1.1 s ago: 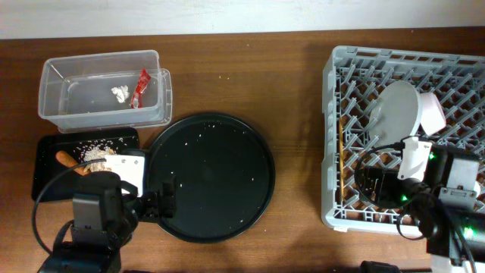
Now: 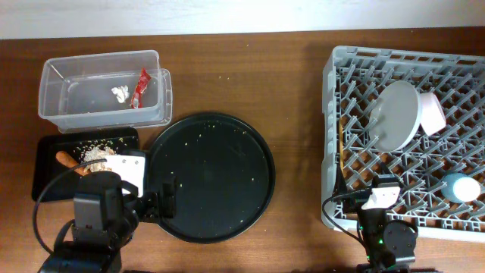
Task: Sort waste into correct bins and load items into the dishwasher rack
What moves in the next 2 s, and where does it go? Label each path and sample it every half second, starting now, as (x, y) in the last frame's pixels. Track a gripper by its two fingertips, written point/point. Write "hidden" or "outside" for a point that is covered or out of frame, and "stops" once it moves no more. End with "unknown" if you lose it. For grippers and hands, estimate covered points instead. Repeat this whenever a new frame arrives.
robot's left gripper: (131, 176)/(174, 179) (117, 177)/(164, 179) (130, 168)/(173, 171) (135, 170)/(177, 175) (135, 170)/(177, 175)

